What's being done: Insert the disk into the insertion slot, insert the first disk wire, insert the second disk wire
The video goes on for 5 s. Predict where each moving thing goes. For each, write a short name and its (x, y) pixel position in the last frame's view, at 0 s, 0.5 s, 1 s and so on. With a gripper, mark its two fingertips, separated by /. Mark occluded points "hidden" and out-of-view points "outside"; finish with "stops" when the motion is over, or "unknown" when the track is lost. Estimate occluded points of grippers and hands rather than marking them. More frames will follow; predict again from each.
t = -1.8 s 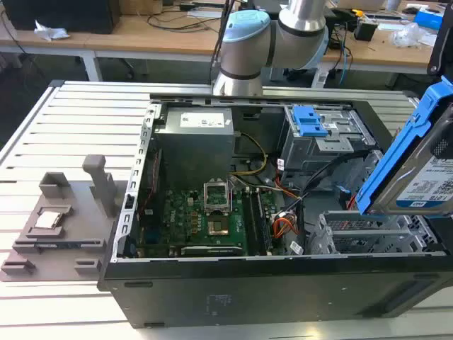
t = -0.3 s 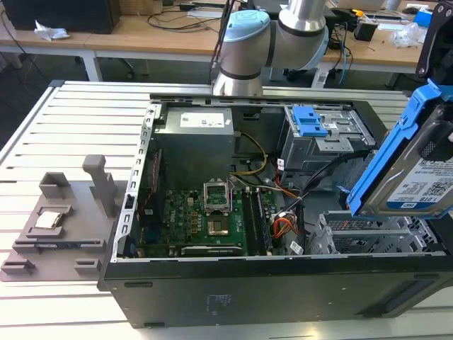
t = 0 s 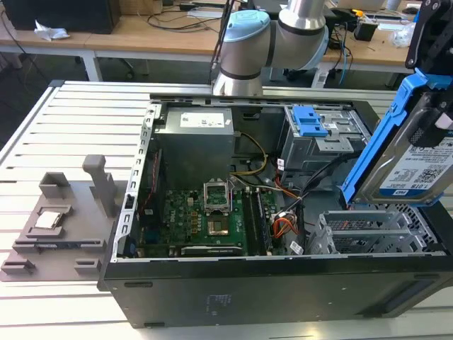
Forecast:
hard disk in blue caddy: (422, 143) (420, 144) (419, 145) (417, 148) (416, 151) (415, 153) (413, 155) (412, 157) (409, 160) (407, 164) (403, 169)
gripper: (410, 124)/(425, 141) (408, 122)/(422, 139) (405, 124)/(419, 141) (403, 126)/(417, 143) (401, 129)/(414, 147) (400, 131)/(413, 149) (399, 133)/(412, 151) (397, 135)/(410, 153) (395, 138)/(408, 155) (392, 143)/(404, 161) (388, 148)/(401, 165)

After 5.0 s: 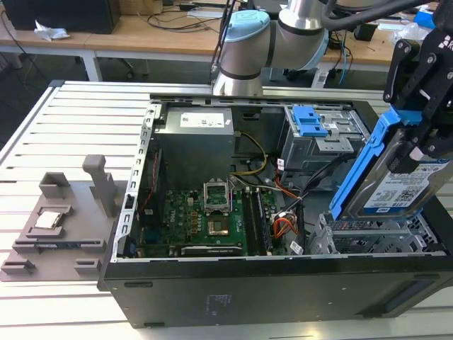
hard disk in blue caddy: (403, 169) (401, 172) (399, 177) (397, 181) (395, 183) (392, 188) (388, 194) (386, 198) (383, 201) (379, 208) (370, 219)
gripper: (388, 148)/(401, 165) (387, 148)/(399, 166) (383, 154)/(395, 172) (382, 158)/(393, 175) (381, 160)/(392, 178) (378, 165)/(389, 183) (375, 170)/(385, 188) (372, 174)/(382, 191) (370, 178)/(380, 195) stops

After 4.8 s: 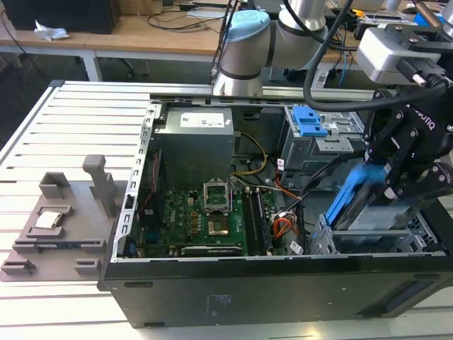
hard disk in blue caddy: (377, 212) (361, 231) (351, 242) stops
gripper: (369, 179)/(379, 197) (368, 177)/(380, 199) (371, 184)/(376, 193) (373, 188)/(373, 188) (373, 188)/(373, 188) (378, 186)/(378, 187) (382, 188)/(382, 189) (386, 190)/(386, 190) (385, 192)/(386, 192) (383, 195)/(384, 196) (383, 196)/(383, 197)

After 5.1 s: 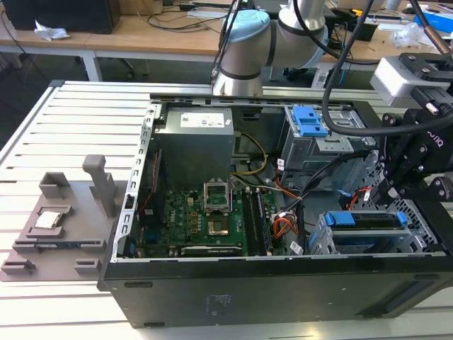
gripper: (383, 196)/(383, 197) (383, 196)/(383, 197) (383, 196)/(383, 196) (381, 192)/(381, 192) (382, 189)/(382, 189) (385, 188)/(385, 188) (385, 188)/(386, 188) (385, 188)/(386, 189) (381, 180)/(391, 197) (380, 179)/(392, 197) (386, 176)/(398, 194)

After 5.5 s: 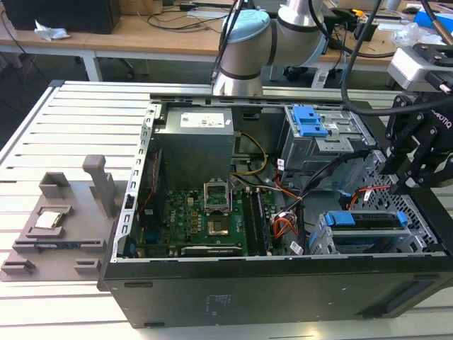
gripper: (388, 171)/(400, 188) (390, 173)/(402, 190) (390, 177)/(402, 194) (390, 178)/(403, 195) (393, 183)/(399, 191) (395, 185)/(398, 189) (396, 184)/(399, 188) (397, 178)/(400, 181) stops

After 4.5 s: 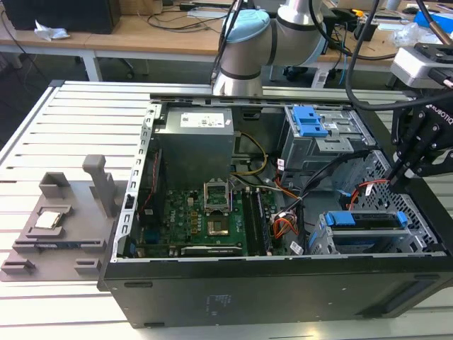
red and orange disk power wire: (369, 187) (369, 187) (364, 187) (357, 186) (359, 189) (362, 193) (365, 199) (366, 203) stops
gripper: (396, 177)/(399, 180) (396, 177)/(399, 180) (393, 177)/(396, 180) (380, 177)/(382, 180) (379, 180)/(382, 184) (384, 189)/(387, 193) (390, 199)/(393, 203) (393, 205)/(396, 209) (391, 204)/(394, 208) (386, 206)/(389, 211) (383, 205)/(385, 209)

